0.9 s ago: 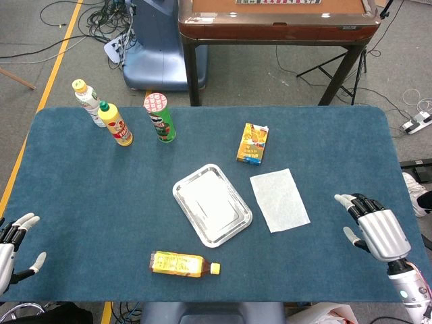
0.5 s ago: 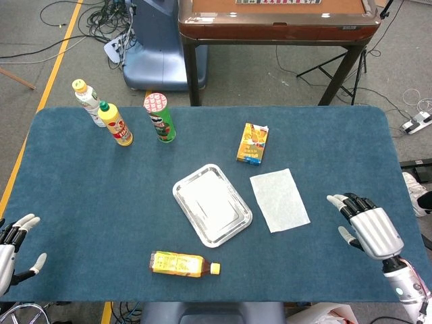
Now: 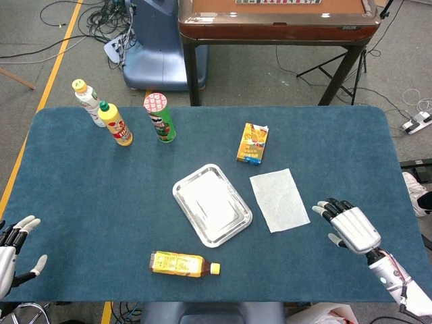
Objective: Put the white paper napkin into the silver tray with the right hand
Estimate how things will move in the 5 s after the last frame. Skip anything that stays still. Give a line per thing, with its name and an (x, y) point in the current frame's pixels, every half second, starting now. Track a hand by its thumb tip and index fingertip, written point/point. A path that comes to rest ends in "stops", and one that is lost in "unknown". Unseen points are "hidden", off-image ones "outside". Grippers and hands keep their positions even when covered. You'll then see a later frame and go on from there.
white paper napkin: (280, 200) (280, 200) (280, 200) (280, 200) (280, 199) (281, 199) (281, 197) (278, 189) (254, 188) (224, 197) (213, 201)
left robot hand: (45, 256)/(40, 220) (44, 256)/(39, 220) (42, 256)/(36, 221) (41, 257)/(36, 221) (41, 257)/(36, 221) (41, 257)/(36, 221) (42, 257)/(37, 221) (42, 256)/(37, 220) (37, 258)/(31, 223) (31, 261)/(23, 225) (28, 263)/(20, 227)
right robot hand: (329, 235)/(313, 208) (310, 233)/(295, 208) (288, 233)/(273, 208) (274, 234)/(260, 210) (274, 231)/(261, 206) (276, 227)/(268, 205) (278, 221)/(273, 206) (277, 201)/(274, 188) (242, 199)/(237, 185) (212, 217)/(205, 206) (206, 227)/(198, 219)

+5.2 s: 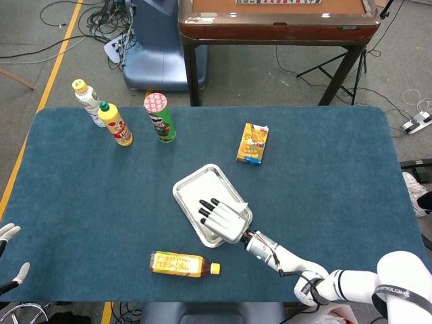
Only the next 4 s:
left robot hand: (28, 263)/(20, 227) (27, 264)/(18, 228) (28, 264)/(19, 228) (28, 263)/(19, 228) (26, 263)/(18, 228) (24, 264)/(16, 228) (25, 262)/(17, 227) (32, 256)/(26, 221) (38, 252)/(32, 217)
right robot hand: (209, 228)/(201, 220) (212, 229)/(205, 222) (214, 229)/(206, 221) (211, 229)/(203, 221) (207, 231)/(198, 223) (209, 232)/(199, 222) (245, 220)/(231, 205) (299, 210)/(289, 189) (335, 211)/(329, 188)

